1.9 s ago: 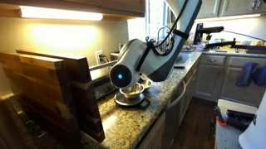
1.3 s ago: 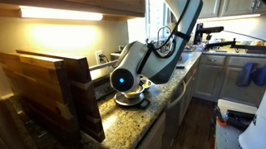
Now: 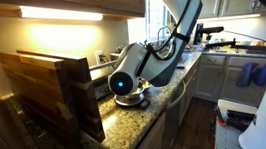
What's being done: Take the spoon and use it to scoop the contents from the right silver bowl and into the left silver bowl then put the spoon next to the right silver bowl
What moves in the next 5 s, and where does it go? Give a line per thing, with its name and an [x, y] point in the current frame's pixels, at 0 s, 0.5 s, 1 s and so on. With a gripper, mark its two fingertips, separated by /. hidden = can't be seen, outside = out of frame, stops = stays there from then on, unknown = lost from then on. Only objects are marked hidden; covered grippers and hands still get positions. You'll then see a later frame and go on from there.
gripper: [132, 78]/[133, 79] [131, 75]/[132, 76] [132, 71]/[132, 72] [133, 68]/[134, 69] [133, 66]/[134, 66] [134, 65]/[135, 65] [134, 65]/[135, 65] [134, 65]/[135, 66] [134, 66]/[135, 67] [133, 67]/[134, 68] [134, 71]/[135, 72]

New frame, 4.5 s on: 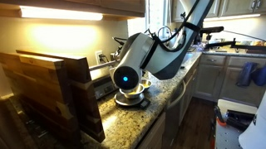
long metal spoon: hidden hidden [142, 74] [144, 72] [145, 71] [145, 70] [148, 70] [151, 69] [154, 69] [153, 70] [152, 67]
gripper: [133, 67]/[134, 67] [134, 71]/[135, 72] [137, 72]/[138, 72] [140, 71]/[140, 72] [140, 71]/[141, 72] [141, 71]/[141, 72] [145, 69]/[145, 70] [151, 68]/[151, 68] [151, 68]/[151, 68] [150, 72]/[149, 73] [149, 66]/[149, 67]

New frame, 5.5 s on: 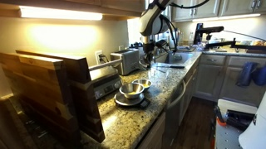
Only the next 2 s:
long metal spoon: [152, 67] [152, 72] [153, 76] [153, 79] [153, 79]
gripper: [149, 67]/[149, 68] [150, 72]/[150, 72] [151, 77]/[151, 77] [151, 78]/[150, 79] [153, 72]/[151, 76]

